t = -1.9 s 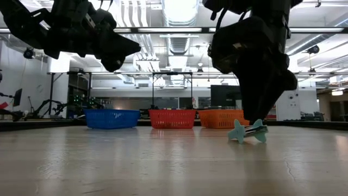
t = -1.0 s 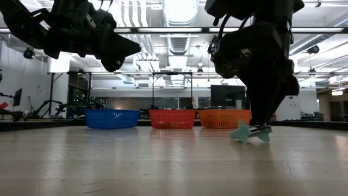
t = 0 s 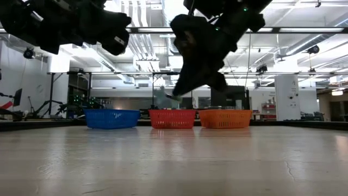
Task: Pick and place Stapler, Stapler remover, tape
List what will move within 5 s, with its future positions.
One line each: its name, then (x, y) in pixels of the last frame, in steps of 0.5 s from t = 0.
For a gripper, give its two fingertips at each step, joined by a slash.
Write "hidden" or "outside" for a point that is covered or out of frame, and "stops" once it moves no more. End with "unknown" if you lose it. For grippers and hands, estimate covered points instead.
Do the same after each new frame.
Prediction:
mint green staple remover: (167, 99) (158, 86) (153, 80) (153, 82) (155, 86) (159, 92) (162, 98) (163, 130) stops
robot's left gripper: (129, 21)/(126, 19) (151, 52)/(144, 47) (151, 67)/(144, 63) (153, 73)/(148, 72) (149, 73)/(149, 73) (146, 81)/(146, 81) (145, 86)/(145, 86) (143, 82)/(143, 82) (160, 88)/(154, 87) (167, 115)/(163, 116) (165, 115)/(165, 115)
robot's right gripper: (176, 96)/(176, 96) (164, 83)/(164, 83) (162, 79)/(162, 79) (160, 77)/(161, 77) (160, 77)/(160, 77) (160, 75)/(161, 77) (158, 73)/(165, 83) (164, 80)/(171, 89) (192, 105)/(200, 108) (213, 109)/(214, 109) (223, 102)/(223, 102)

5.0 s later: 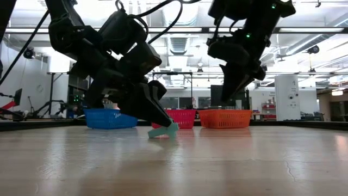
mint green staple remover: (164, 129) (154, 118) (143, 107) (121, 95) hidden hidden hidden hidden hidden hidden hidden
robot's left gripper: (165, 115)/(165, 115) (163, 110)/(163, 110) (151, 95)/(151, 95) (126, 80)/(126, 80) (108, 92)/(109, 93) (127, 82)/(128, 81) (127, 69)/(127, 68) (107, 52)/(107, 52) (96, 37)/(96, 36) (92, 32)/(92, 32) (88, 42)/(88, 41)
robot's right gripper: (223, 102)/(223, 102) (235, 98)/(235, 98) (233, 96)/(233, 96) (232, 96)/(232, 96) (229, 95)/(229, 95) (216, 93)/(216, 93) (223, 81)/(223, 81) (249, 69)/(249, 69) (260, 52)/(260, 52) (263, 44)/(263, 44) (273, 51)/(273, 51)

